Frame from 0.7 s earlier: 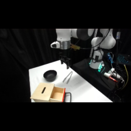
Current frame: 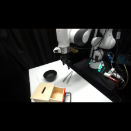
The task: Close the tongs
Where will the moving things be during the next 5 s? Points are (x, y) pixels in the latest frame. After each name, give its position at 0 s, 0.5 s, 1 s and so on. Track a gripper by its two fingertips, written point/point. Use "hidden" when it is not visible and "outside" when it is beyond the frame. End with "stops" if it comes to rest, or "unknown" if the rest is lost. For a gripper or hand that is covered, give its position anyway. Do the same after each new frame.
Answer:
black robot gripper: (63, 65)/(69, 69) (65, 67)/(70, 70) (66, 69)/(72, 72) (67, 71)/(73, 73) (68, 73)/(73, 75) (68, 74)/(73, 76) (68, 75)/(70, 76) (68, 75)/(70, 76) (67, 74)/(71, 76) (66, 74)/(71, 77) (65, 72)/(71, 75)

